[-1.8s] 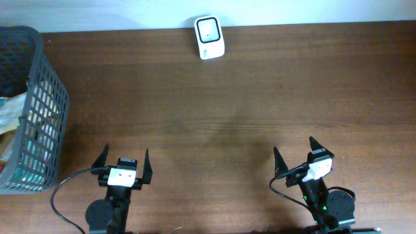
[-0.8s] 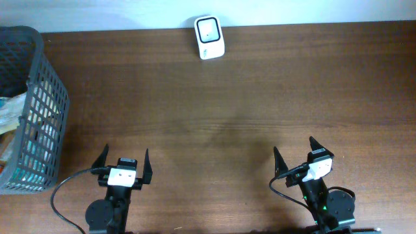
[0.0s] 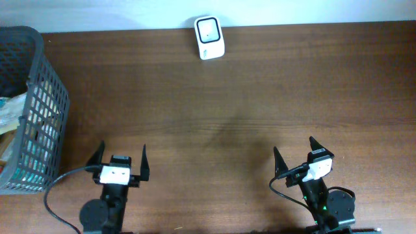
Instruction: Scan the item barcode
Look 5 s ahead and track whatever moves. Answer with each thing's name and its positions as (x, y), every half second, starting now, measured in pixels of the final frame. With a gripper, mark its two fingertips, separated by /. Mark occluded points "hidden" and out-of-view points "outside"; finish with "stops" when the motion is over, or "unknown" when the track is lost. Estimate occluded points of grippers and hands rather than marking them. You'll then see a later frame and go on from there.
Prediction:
white and yellow snack bag: (18, 110) (18, 110) (18, 110) (18, 110) (18, 110) (18, 110) (18, 110) (18, 110) (16, 109) (9, 105) (31, 88)
robot's left gripper: (105, 141)/(142, 145) (100, 76)/(140, 84) (85, 47)/(124, 47) outside outside/(7, 115) (2, 132)/(8, 121) outside outside/(2, 114) (0, 141)/(9, 117) (4, 118)/(4, 118) outside

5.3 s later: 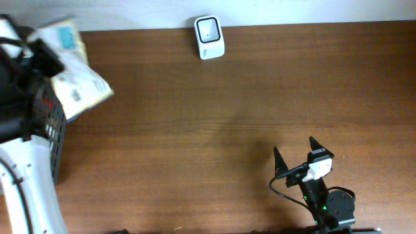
white and yellow snack bag: (73, 69) (129, 93) (185, 116) (229, 135) stops
orange spaghetti pack: (16, 135) (16, 135) (16, 135) (16, 135) (16, 135) (16, 135) (8, 96) (2, 67) (67, 90) (164, 123) (174, 131)
robot's left gripper: (41, 45)/(41, 45) (199, 84)/(199, 84) (201, 97)/(229, 95) (5, 58)/(38, 39) outside/(13, 94) (7, 121)/(41, 120) (21, 120)/(23, 120) outside (91, 42)/(95, 42) (167, 105)/(170, 105) (95, 45)/(129, 36)

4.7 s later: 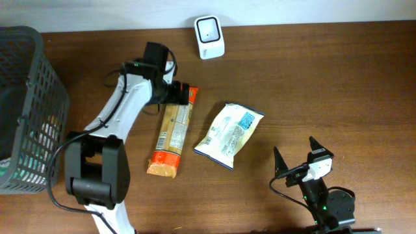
flat teal packet: (30, 162) hidden (30, 162) (29, 162) (27, 162) (5, 106) (131, 91) (175, 104) (200, 120) stops
robot's left gripper: (159, 99)/(188, 99) (2, 65)/(36, 43) outside/(18, 117) (14, 157)/(34, 137) (29, 158)/(29, 157) outside (138, 82)/(139, 82) (190, 112)/(208, 117) (61, 40)/(101, 30) outside (21, 138)/(46, 128)

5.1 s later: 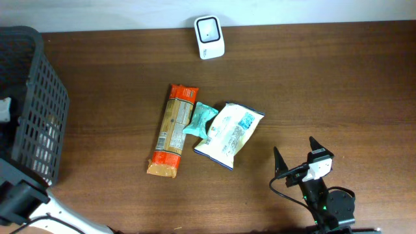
white tube with gold cap: (44, 148) (40, 147) (35, 147) (30, 143) (7, 121) (12, 69) (89, 73) (133, 108) (146, 119) (150, 121) (150, 121)
robot's left gripper: (27, 138)/(50, 129) (47, 134)/(48, 133) (30, 146)/(54, 133) (41, 140)/(44, 139) (11, 117)/(14, 115) (6, 41)/(11, 40) (95, 56)/(99, 55) (139, 103)/(141, 103) (145, 106)/(172, 109) (54, 40)/(94, 34) outside

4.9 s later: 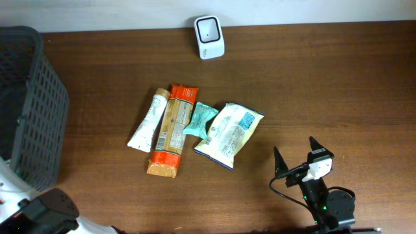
small teal tissue pack: hidden hidden hidden hidden hidden hidden (162, 115) (169, 117) (179, 119) (183, 120) (183, 120)
robot's left gripper: outside outside (2, 170)/(21, 154) (13, 169)/(17, 167) outside (76, 68)/(77, 68) (159, 98)/(160, 98) (158, 91)/(188, 97) outside/(32, 49) outside outside/(8, 142)

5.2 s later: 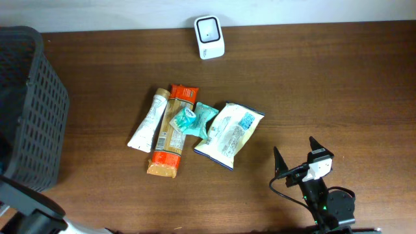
robot's left gripper: outside/(4, 150) outside/(12, 167) (0, 171)/(0, 171) outside (113, 63)/(113, 63) (193, 103)/(193, 103) (205, 107)/(230, 120) (136, 63)/(169, 69) (84, 67)/(119, 75) stops
robot's right gripper: (277, 148)/(310, 138) (277, 148)/(310, 138) (277, 148)/(310, 138) (277, 148)/(310, 138) (277, 148)/(310, 138) (277, 148)/(310, 138) (277, 148)/(310, 138) (277, 148)/(310, 138) (277, 148)/(310, 138) (278, 147)/(310, 138) (270, 154)/(300, 140)

